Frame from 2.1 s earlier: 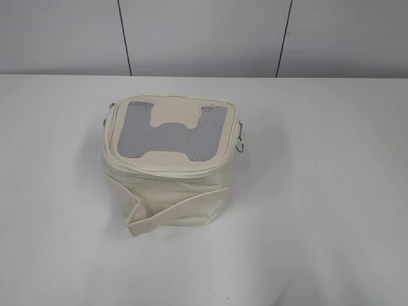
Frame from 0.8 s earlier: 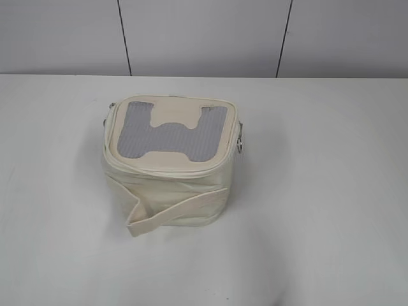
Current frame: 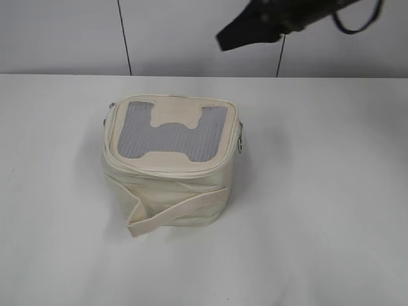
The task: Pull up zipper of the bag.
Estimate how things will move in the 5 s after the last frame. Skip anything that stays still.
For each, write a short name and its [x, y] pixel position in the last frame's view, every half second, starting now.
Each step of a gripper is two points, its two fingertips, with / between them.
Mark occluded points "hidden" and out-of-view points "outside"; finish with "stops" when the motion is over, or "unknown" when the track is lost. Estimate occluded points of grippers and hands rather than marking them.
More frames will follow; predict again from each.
metal ring zipper pull: [108, 114] [108, 114] [107, 112] [106, 110] [105, 108] [105, 108] [105, 108] [105, 107] [100, 106] [101, 115] [99, 116]
robot's left gripper: outside outside outside outside [51, 81]/[65, 101] [82, 92]/[86, 117] [107, 99]/[109, 124] [107, 104]/[107, 119] [93, 111]/[93, 124] [83, 131]/[83, 131] [81, 103]/[86, 129]
robot's right gripper: [218, 42]/[230, 37] [149, 77]/[159, 71] [149, 105]/[150, 104] stops

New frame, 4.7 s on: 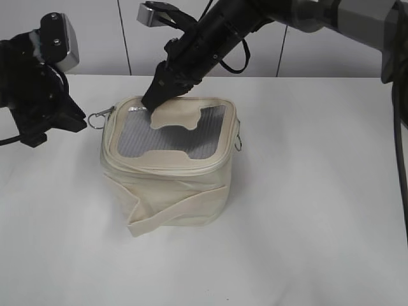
metal ring zipper pull: [99, 119] [99, 115] [96, 113] [98, 129] [105, 155] [140, 176] [169, 183] [162, 188] stops
robot's left gripper: [81, 120]/[82, 127] [87, 99]/[93, 125] [103, 125]/[103, 126] [83, 136]/[83, 136] [81, 164]/[81, 164] [129, 201]/[129, 201] [154, 190]/[156, 197] [103, 94]/[116, 107] [185, 72]/[191, 82] [211, 88]/[217, 98] [209, 92]/[217, 101]
robot's right gripper: [146, 105]/[147, 104] [146, 105]/[147, 104] [146, 105]/[147, 104] [142, 105]/[143, 105] [145, 103]/[147, 103] [149, 101]/[150, 101] [154, 93]/[163, 93] [237, 70]/[249, 75] [262, 138]/[273, 141] [262, 141]/[274, 144] [256, 142]/[268, 145]

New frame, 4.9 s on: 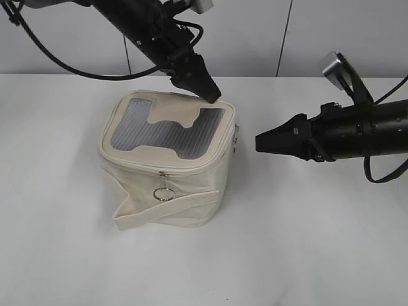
cream bag with mesh lid: [166, 159] [166, 159] [167, 160] [172, 159] [176, 157] stops
metal ring zipper pull: [164, 189] [164, 190] [165, 192] [179, 189] [191, 186] [192, 185] [192, 184] [193, 182] [193, 181] stops
metal ring zipper pull: [235, 140] [236, 142] [235, 148] [240, 148] [243, 144] [242, 142] [241, 141] [240, 137] [241, 136] [248, 142] [250, 154]
robot's left gripper: [210, 92]/[217, 101] [219, 97]/[226, 107] [208, 114]/[213, 124] [212, 108]/[213, 110] [212, 108]/[214, 109] [212, 108]/[214, 109] [209, 107]/[210, 108] [209, 107]/[210, 108] stops
robot's right gripper: [257, 142]/[269, 145] [256, 142]/[268, 145] [256, 143]/[268, 145] [258, 143]/[269, 144] [236, 152]/[249, 148] [234, 143]/[234, 143] [255, 164]/[255, 164] [235, 147]/[255, 143] [229, 133]/[230, 133] [248, 149]/[248, 149] [258, 165]/[258, 164]

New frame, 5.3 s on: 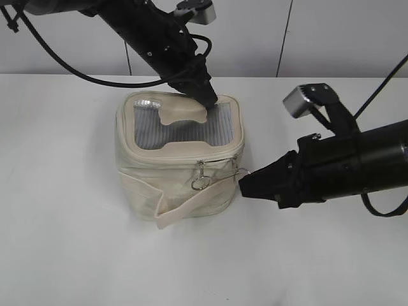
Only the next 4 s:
metal ring zipper pull: [201, 178] [188, 175] [178, 178] [167, 183] [174, 182] stops
metal ring zipper pull: [241, 173] [193, 175] [183, 178] [179, 182] [183, 183] stops
robot's left gripper: [211, 102]/[213, 103] [212, 103]/[214, 104] [202, 71]/[214, 75] [105, 38]/[121, 44] outside stops
robot's right gripper: [241, 189]/[242, 189] [156, 189]/[157, 189] [219, 211]/[243, 199] [368, 235]/[394, 211] outside stops

